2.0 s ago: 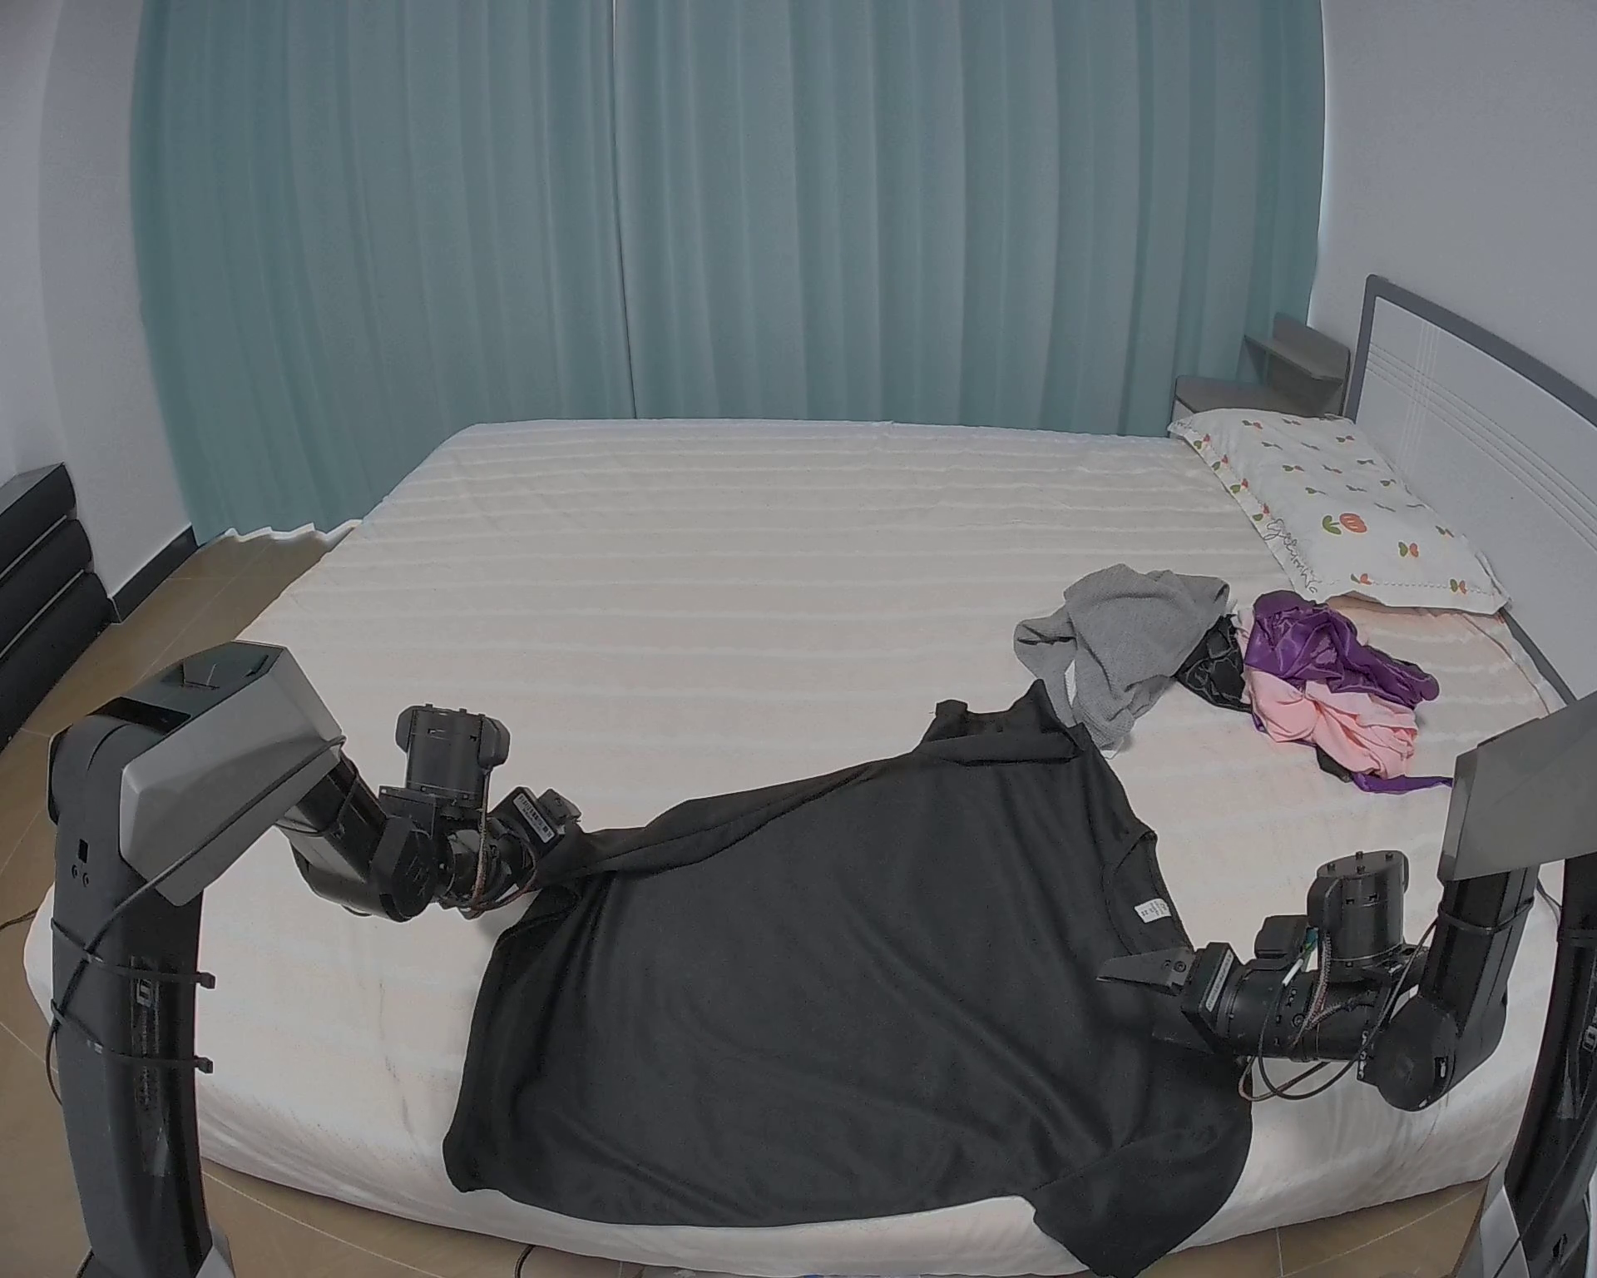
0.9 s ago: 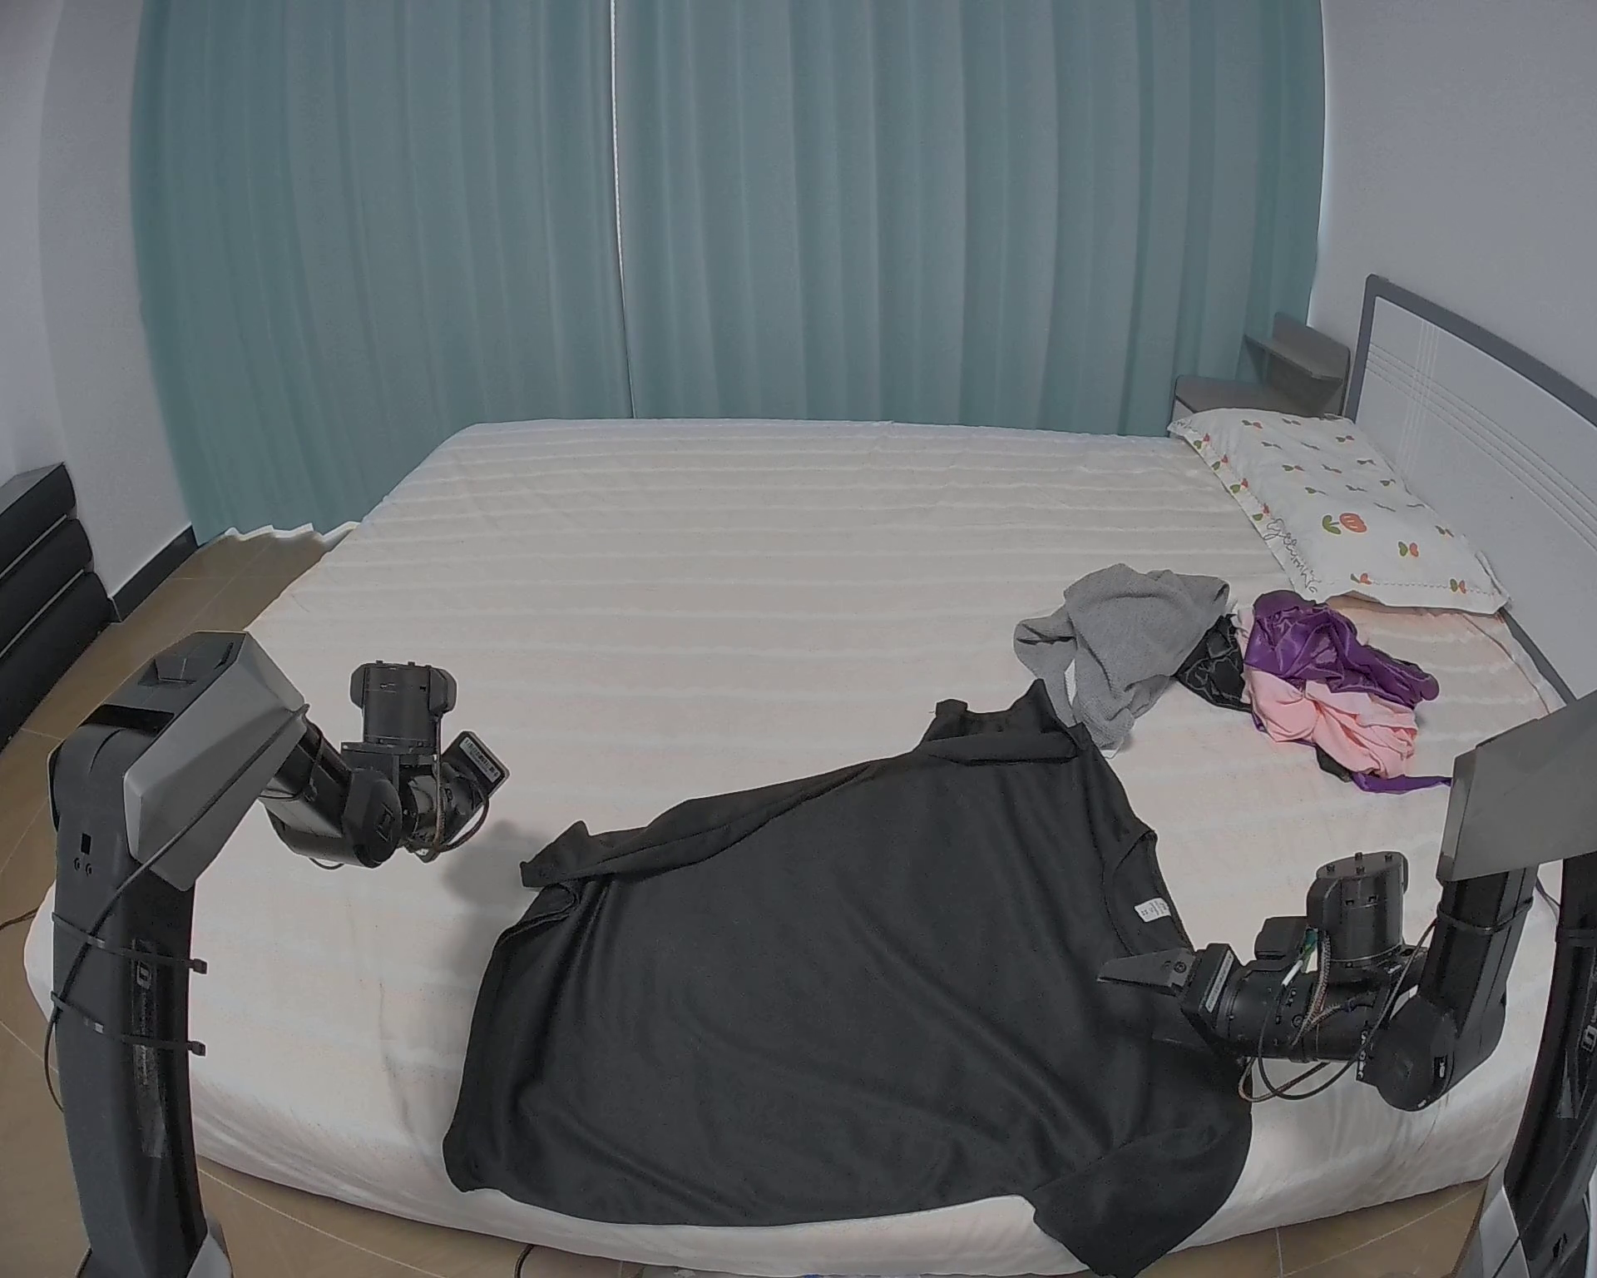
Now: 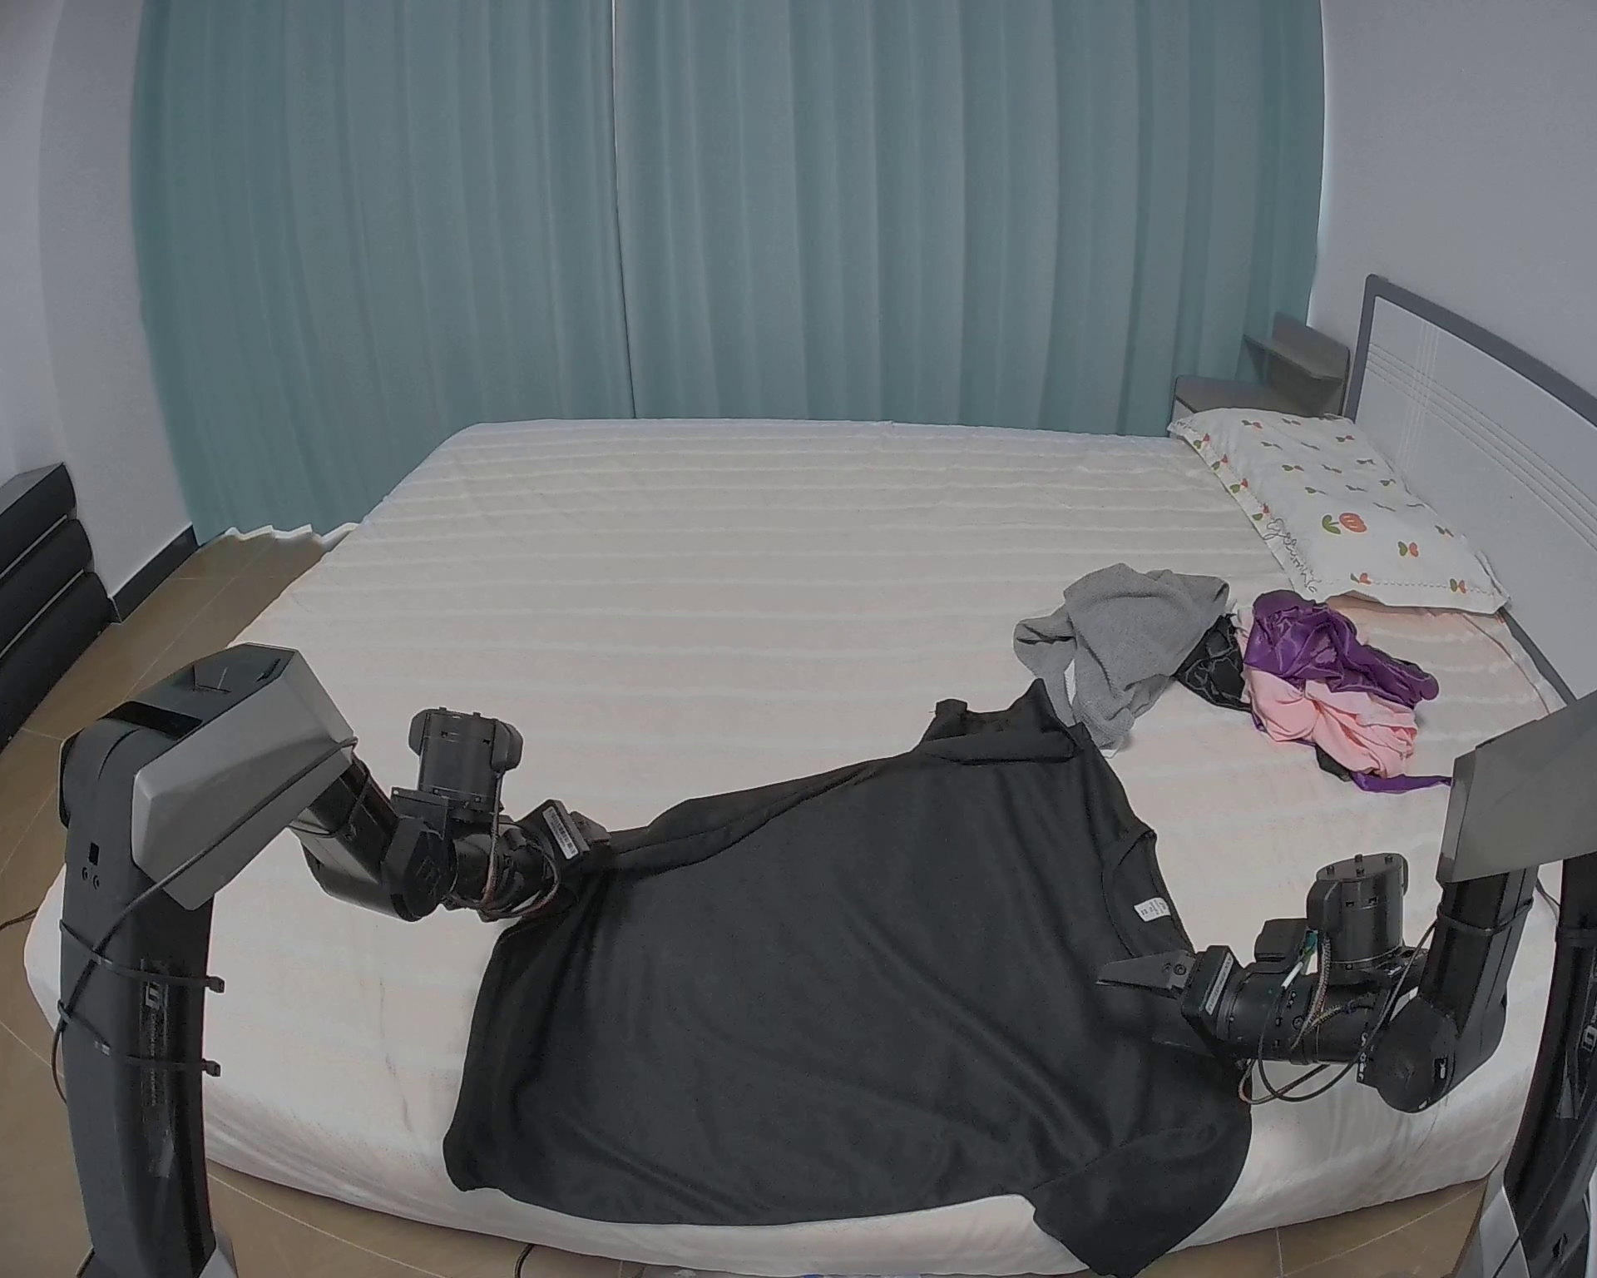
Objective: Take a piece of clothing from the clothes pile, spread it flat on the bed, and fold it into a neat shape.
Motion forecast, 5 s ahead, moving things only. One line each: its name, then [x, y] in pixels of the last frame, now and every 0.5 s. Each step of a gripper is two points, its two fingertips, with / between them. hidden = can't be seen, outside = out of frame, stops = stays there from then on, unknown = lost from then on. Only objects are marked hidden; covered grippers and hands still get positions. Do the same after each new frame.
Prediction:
black T-shirt: [868, 1001] [868, 1001] [860, 986] [852, 973] [848, 973] [850, 972] [853, 970] [856, 962] [856, 940] [858, 956] [858, 956]
robot's left gripper: [531, 884]/[596, 839] [548, 824]/[551, 821] [532, 731]/[535, 727] [500, 712]/[504, 708] [483, 714]/[487, 711] [484, 728]/[487, 724] [495, 735]/[498, 731] [491, 714]/[495, 710] [502, 715]/[506, 712] [486, 770]/[548, 704] [466, 807]/[530, 735]
robot's right gripper: [1104, 976]/[1157, 1034] [1106, 977]/[1158, 1036] [1108, 956]/[1158, 1014] [1102, 895]/[1153, 951] [1088, 751]/[1143, 813] [1067, 724]/[1129, 773] [1080, 760]/[1095, 771] [1136, 717]/[1139, 720] [1145, 696]/[1148, 699] [1114, 708]/[1169, 757] [1136, 771]/[1188, 830]

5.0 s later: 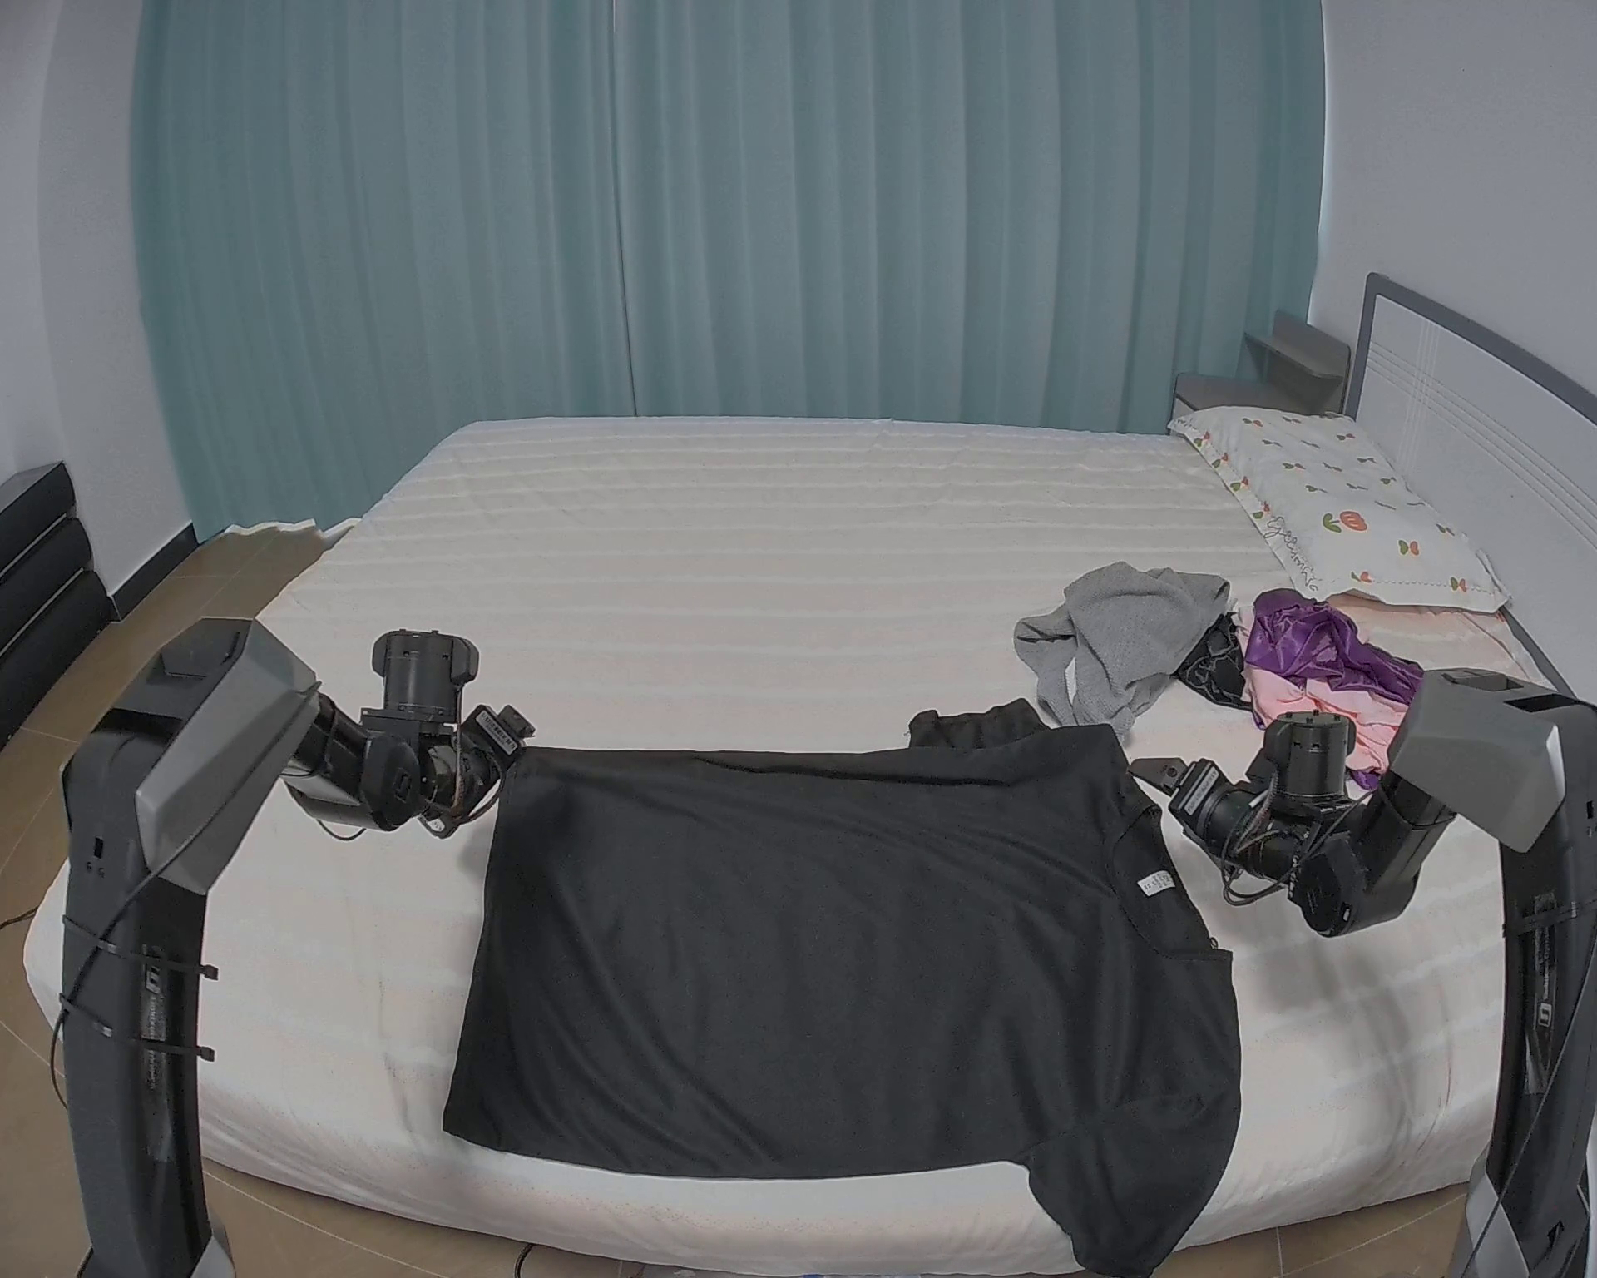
black T-shirt: [858, 956] [858, 954] [854, 922] [843, 897] [826, 907] [823, 909] [823, 909] [823, 909] [823, 907] stops
robot's left gripper: [466, 807]/[530, 735] [448, 928]/[514, 846] [463, 988]/[528, 904] [465, 994]/[532, 910] [433, 1036]/[514, 971] [408, 1063]/[490, 1010] [433, 1052]/[438, 1049] stops
robot's right gripper: [1136, 771]/[1188, 830] [1180, 880]/[1226, 946] [1181, 962]/[1224, 1031] [1177, 971]/[1221, 1039] [1175, 976]/[1220, 1044] [1174, 979]/[1219, 1046] [1155, 987]/[1206, 1050] [1129, 1000]/[1199, 1042] [1153, 976]/[1158, 979] [1152, 906]/[1155, 909] [1122, 884]/[1184, 931]

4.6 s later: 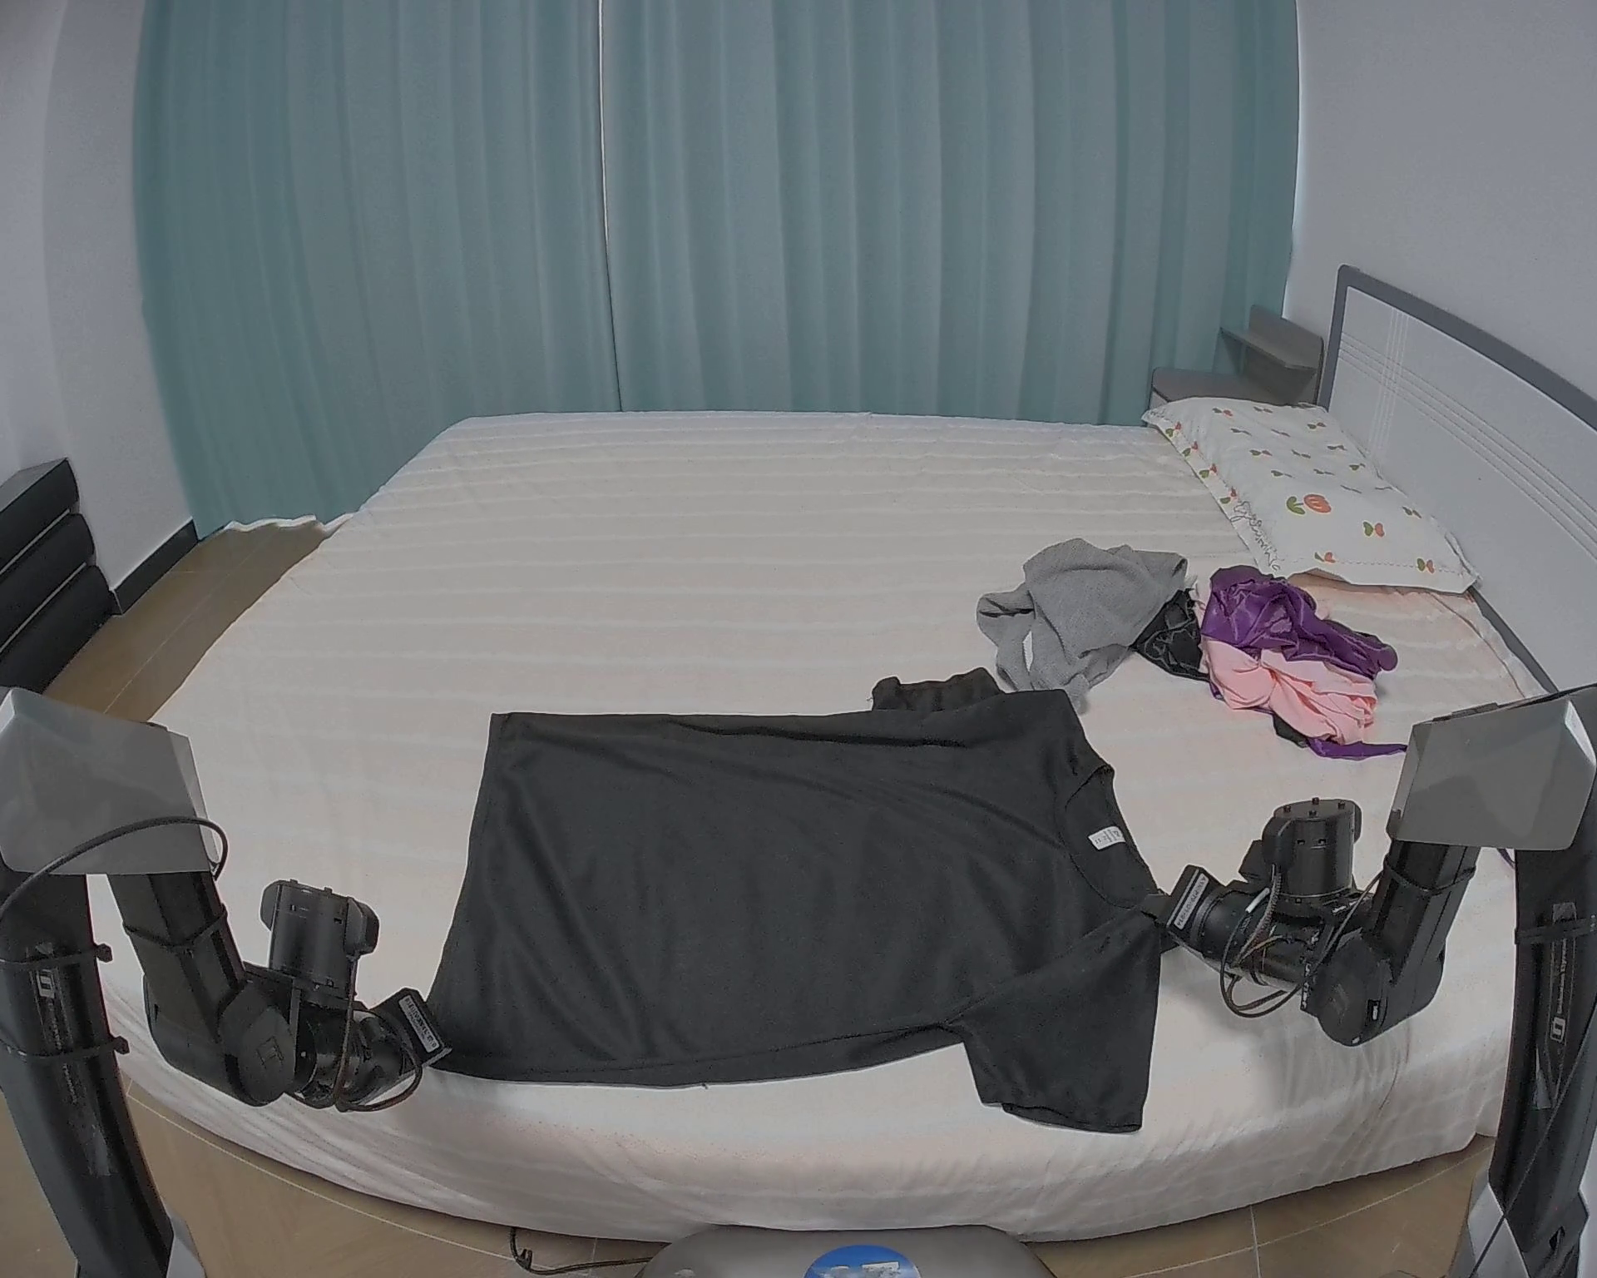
black T-shirt: [818, 896] [818, 896] [818, 896] [818, 896] [822, 898] [824, 911] [825, 926] [826, 943] [829, 967] [831, 992] [833, 1005]
robot's left gripper: [422, 1055]/[427, 1052] [422, 1055]/[427, 1052] [422, 1056]/[426, 1053] [422, 1055]/[427, 1052] [421, 1057]/[426, 1054] [412, 1059]/[417, 1056] [399, 1073]/[404, 1071] [385, 1108]/[391, 1107] [375, 1136]/[381, 1136] [367, 1161]/[373, 1162] [357, 1187]/[364, 1189]
robot's right gripper: [1148, 905]/[1151, 907] [1121, 902]/[1183, 949] [1101, 1003]/[1172, 1029] [1079, 1016]/[1146, 1036] [1150, 1043]/[1154, 1044] [1180, 1062]/[1184, 1064] [1197, 1127]/[1201, 1128] [1216, 1154]/[1221, 1155] [1233, 1172]/[1237, 1172] [1250, 1195]/[1255, 1193] [1260, 1204]/[1265, 1203]

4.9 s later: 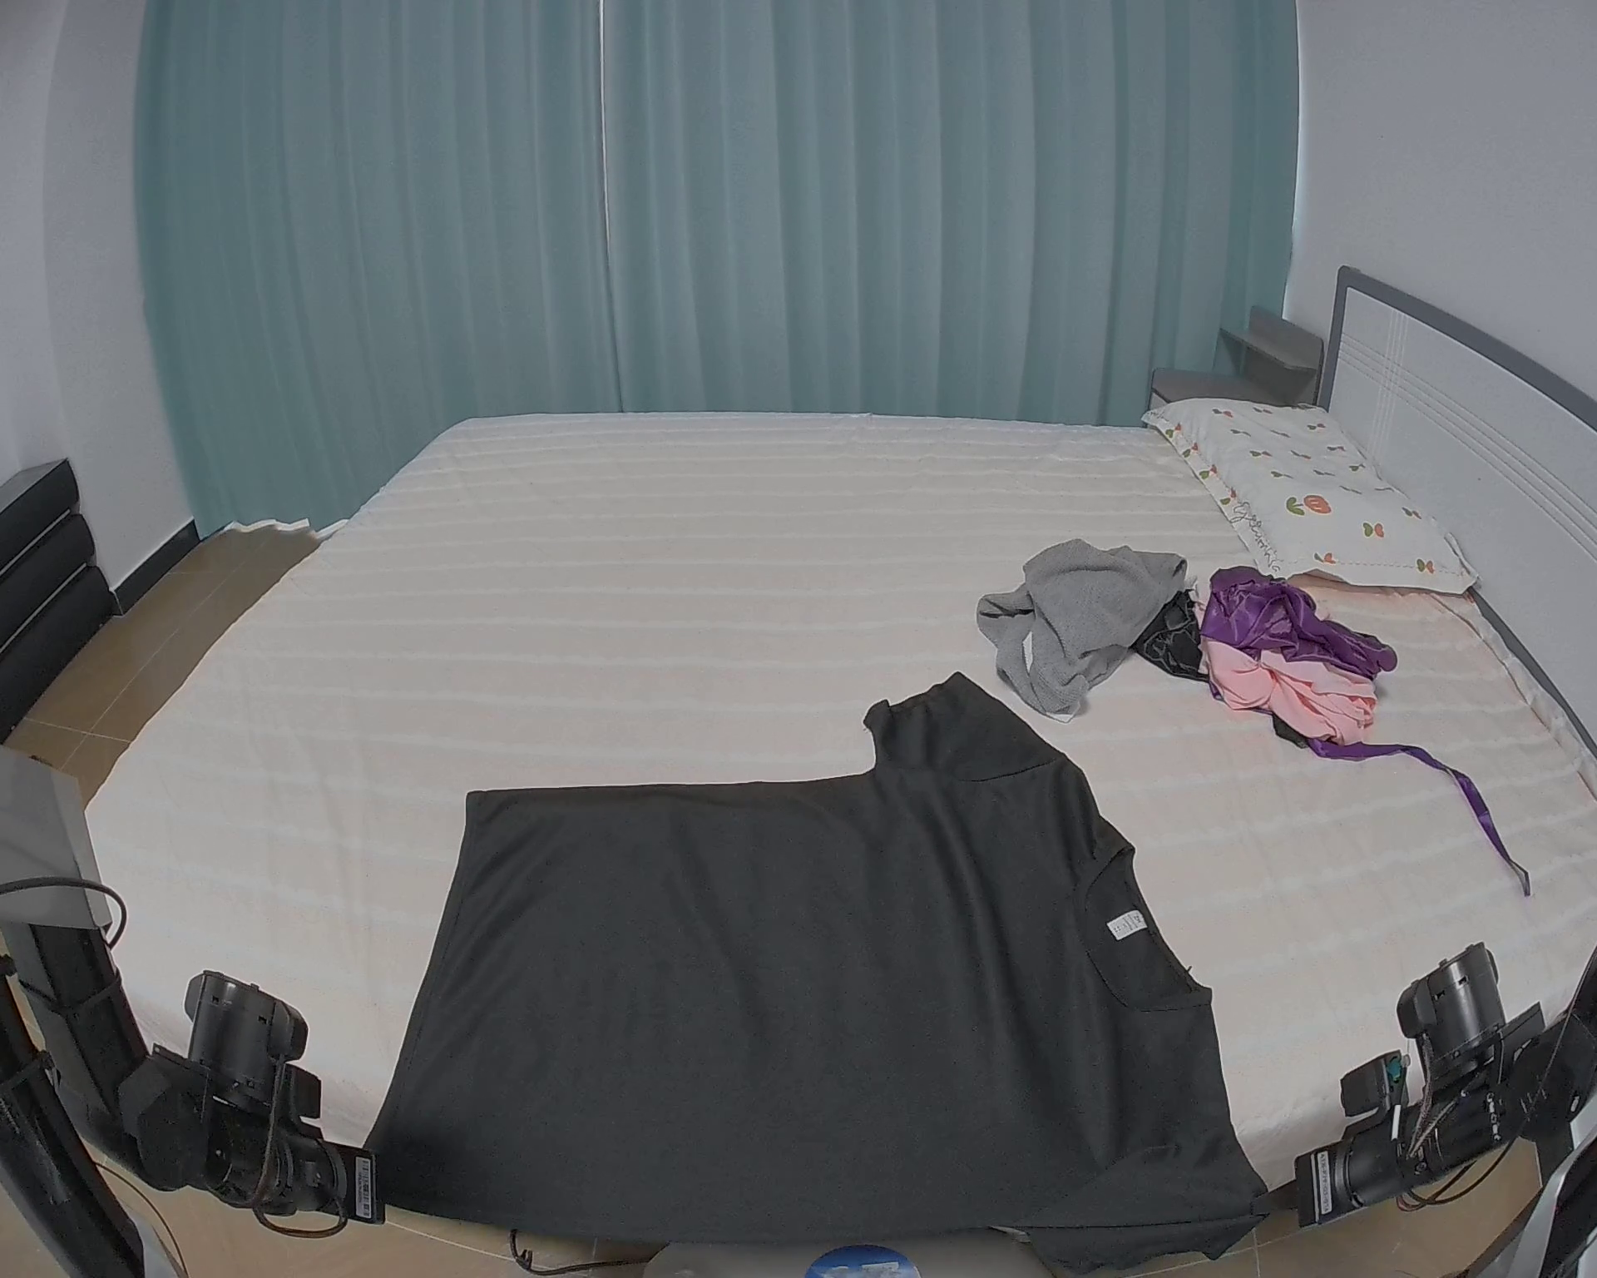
black T-shirt: [833, 1008] [832, 990] [830, 972] [829, 954] stops
robot's left gripper: [360, 1182]/[366, 1184] [354, 1186]/[361, 1188] [355, 1076]/[362, 1076] [349, 1039]/[355, 1038] [351, 1040]/[357, 1039] [365, 1019]/[371, 1018] [378, 996]/[384, 995] [380, 999]/[386, 998] [408, 994]/[413, 992] [390, 1004]/[479, 980] [391, 1009]/[479, 960]
robot's right gripper: [1260, 1205]/[1264, 1204] [1264, 1196]/[1268, 1194] [1264, 1089]/[1268, 1088] [1258, 1046]/[1263, 1045] [1257, 1020]/[1262, 1020] [1242, 985]/[1247, 984] [1223, 965]/[1228, 965] [1217, 962]/[1222, 961] [1190, 943]/[1195, 943] [1131, 946]/[1213, 952] [1125, 946]/[1197, 1000]

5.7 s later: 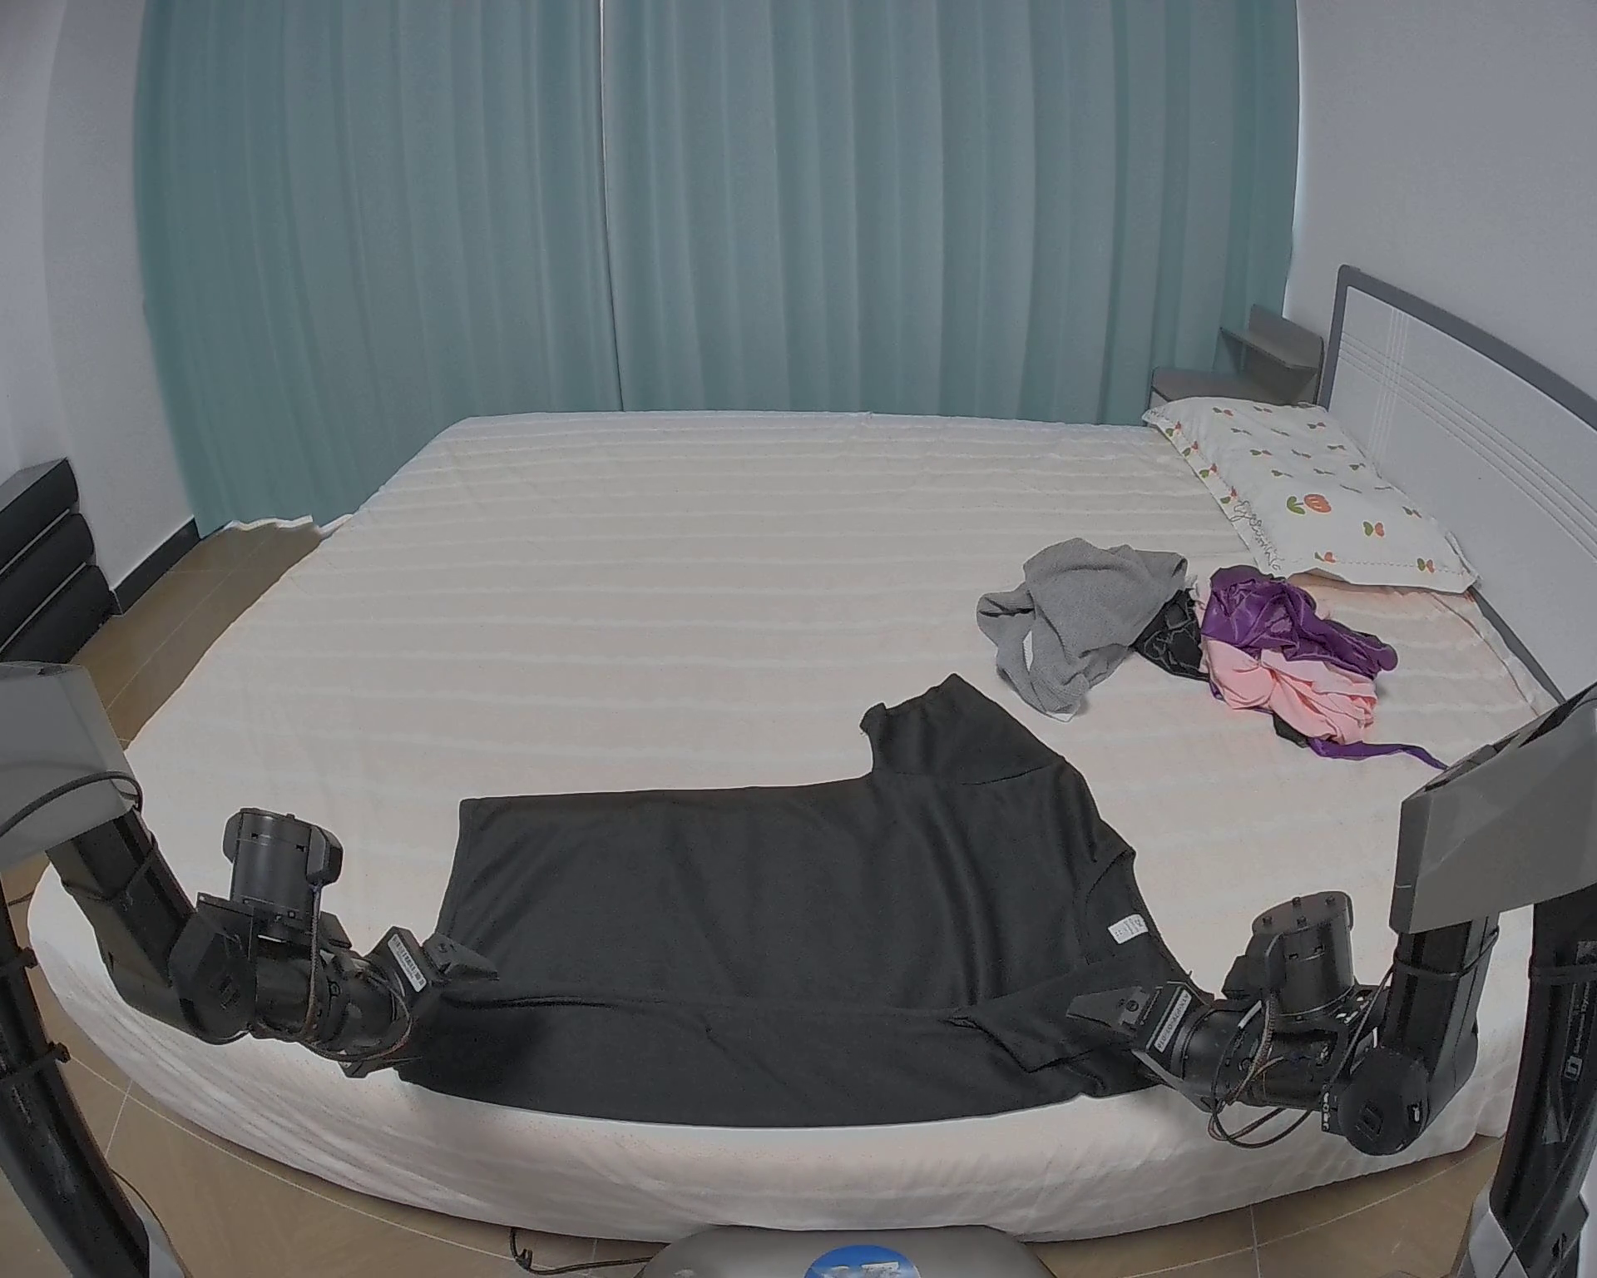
robot's right gripper: [1078, 1007]/[1145, 1065] [1098, 982]/[1161, 1045] [1109, 993]/[1147, 1030] [1138, 1009]/[1141, 1013] [1120, 982]/[1171, 1033] [1116, 965]/[1179, 1025] [1151, 991]/[1154, 995] [1165, 1008]/[1168, 1011] [1174, 1034]/[1177, 1038] [1141, 1002]/[1202, 1054] [1145, 948]/[1202, 1005]

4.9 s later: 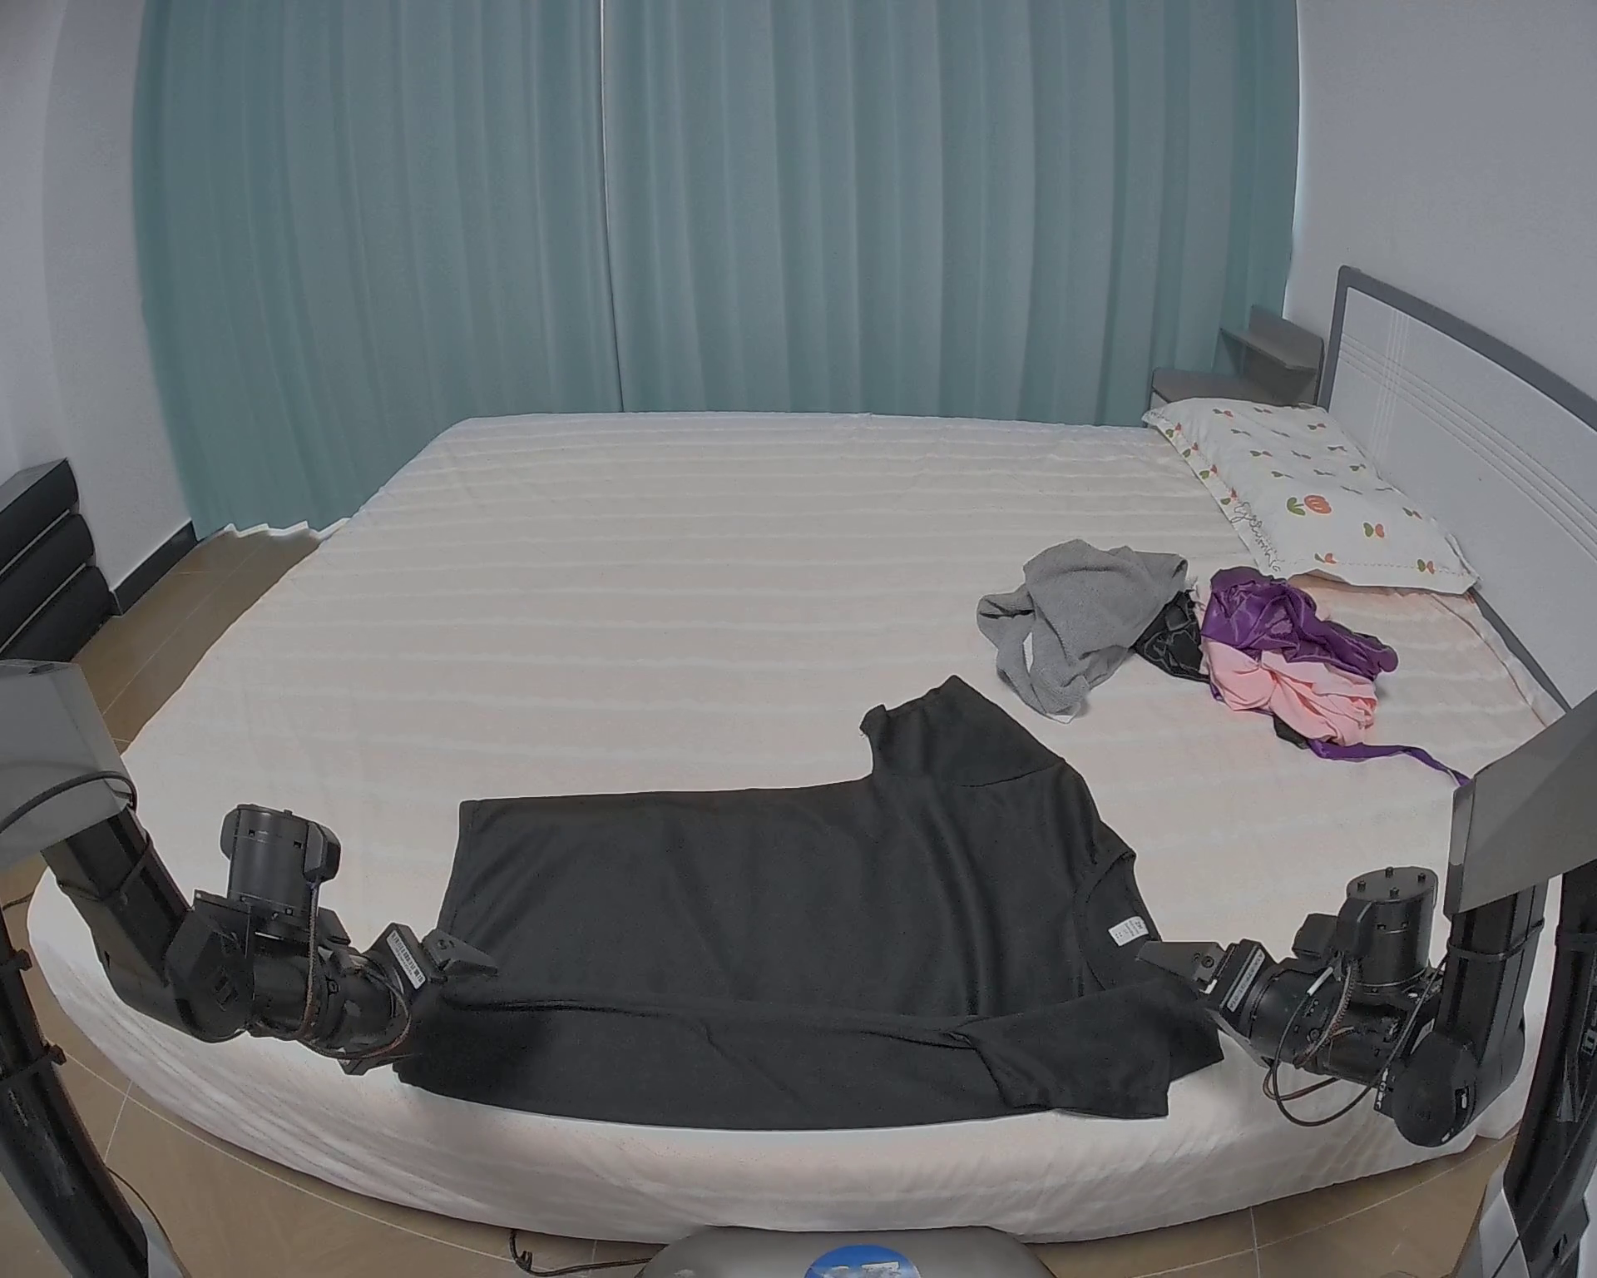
black T-shirt: [823, 951] [823, 967] [823, 983] stops
robot's left gripper: [419, 1046]/[491, 971] [415, 1033]/[489, 961] [390, 1043]/[473, 985] [430, 1029]/[435, 1026] [424, 1028]/[429, 1025] [423, 1034]/[428, 1030] [398, 1017]/[403, 1013] [387, 1018]/[392, 1015] [394, 1014]/[399, 1011] [412, 1018]/[417, 1015] [379, 1046]/[457, 985]
robot's right gripper: [1146, 954]/[1203, 1011] [1132, 946]/[1194, 999] [1132, 927]/[1195, 981] [1125, 973]/[1198, 1001] [1109, 1026]/[1184, 1035] [1155, 1036]/[1160, 1037] [1180, 994]/[1184, 996] [1195, 1001]/[1198, 1002] [1182, 985]/[1186, 986] [1159, 985]/[1163, 986] [1126, 976]/[1187, 999]

